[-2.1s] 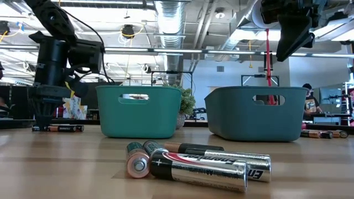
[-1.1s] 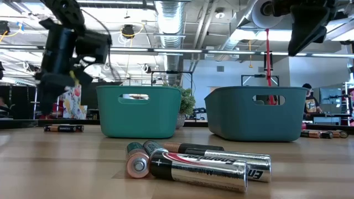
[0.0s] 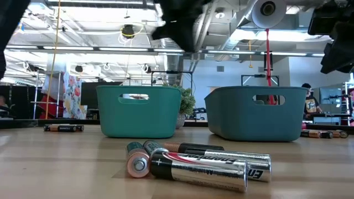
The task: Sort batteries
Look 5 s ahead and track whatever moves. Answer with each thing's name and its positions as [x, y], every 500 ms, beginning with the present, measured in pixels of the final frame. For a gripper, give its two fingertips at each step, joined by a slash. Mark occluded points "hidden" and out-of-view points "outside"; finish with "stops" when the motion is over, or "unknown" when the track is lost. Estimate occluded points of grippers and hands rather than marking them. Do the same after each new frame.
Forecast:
robot's left gripper: [190, 52]/[192, 51] [235, 84]/[238, 83] [236, 100]/[239, 99] [233, 102]/[242, 99] [219, 62]/[226, 59] [150, 47]/[155, 45] [83, 84]/[88, 81] [61, 105]/[66, 104] [62, 113]/[65, 113] [58, 123]/[60, 124] [53, 132]/[54, 133]

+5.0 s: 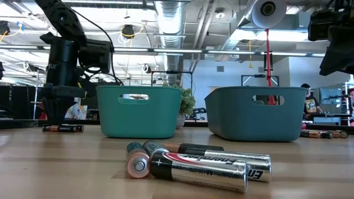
silver and black battery: [54, 128] [69, 117] [115, 69] [143, 87] hidden hidden hidden hidden hidden hidden hidden
robot's left gripper: [53, 132]/[54, 133] [68, 114]/[69, 115] [117, 69]/[118, 68] [145, 90]/[146, 90] [149, 121]/[149, 121] [152, 119]/[157, 119] [156, 87]/[161, 84] [109, 65]/[110, 62] [78, 101]/[75, 101] [78, 114]/[74, 115] [85, 117]/[80, 117]

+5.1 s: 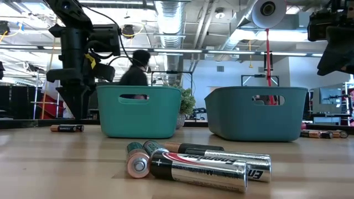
silver and black battery: [72, 128] [72, 128] [72, 128] [72, 128] [72, 128] [72, 128] [72, 128] [72, 128] [75, 125] [89, 109] [130, 90]
black and copper Duracell battery: [63, 128] [63, 128] [63, 128] [63, 128] [63, 128] [63, 128] [63, 128] [54, 129] stops
robot's left gripper: [85, 116]/[80, 117] [82, 121]/[77, 122] [83, 121]/[77, 122] [83, 121]/[77, 121] [82, 121]/[77, 121] [81, 121]/[76, 122] [79, 122]/[74, 121] [74, 132]/[70, 133] [75, 131]/[74, 131] [92, 105]/[92, 105] [134, 78]/[135, 77]

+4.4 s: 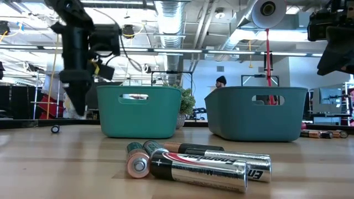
silver and black battery: [81, 113] [122, 94] hidden hidden hidden hidden hidden hidden hidden hidden hidden
robot's left gripper: [84, 113]/[84, 113] [128, 77]/[128, 77] [147, 98]/[148, 98] [149, 121]/[150, 121] [147, 121]/[153, 121] [152, 97]/[157, 94] [118, 66]/[123, 61] [67, 89]/[82, 88] [47, 113]/[67, 111] [40, 134]/[61, 134] [50, 135]/[54, 135]

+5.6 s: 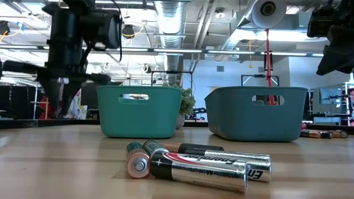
robot's left gripper: [58, 112]/[62, 113] [118, 67]/[121, 66] [190, 55]/[192, 54] [232, 90]/[235, 88] [227, 101]/[235, 98] [226, 101]/[235, 97] [208, 77]/[216, 74] [168, 51]/[175, 49] [147, 64]/[154, 60] [111, 58]/[116, 53] [93, 67]/[98, 63]
robot's right gripper: [320, 68]/[319, 73] [320, 68]/[319, 73] [320, 68]/[318, 73] [320, 68]/[319, 73] [320, 68]/[319, 73] [320, 68]/[319, 73] [320, 68]/[319, 73] [320, 68]/[319, 73] [319, 67]/[318, 73] [297, 66]/[298, 71] [279, 71]/[289, 82]

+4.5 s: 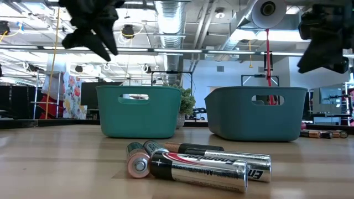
copper-tipped battery: [339, 134] [339, 134] [339, 134] [339, 134] [339, 134] [339, 134] [336, 134] [333, 127] [330, 114] [305, 81] [249, 45]
robot's left gripper: [111, 58]/[116, 53] [93, 67]/[98, 63] [92, 66]/[95, 62] [89, 57]/[90, 53] [85, 56]/[86, 53] [83, 58]/[82, 54] [81, 59]/[80, 56] stops
robot's right gripper: [297, 66]/[298, 71] [279, 71]/[289, 82] [301, 98]/[320, 103] [321, 118]/[348, 118] [331, 127]/[353, 126] [328, 140]/[348, 138] [333, 142]/[341, 141] [334, 131]/[339, 130] [321, 114]/[325, 115] [294, 79]/[297, 80] [241, 43]/[242, 45]

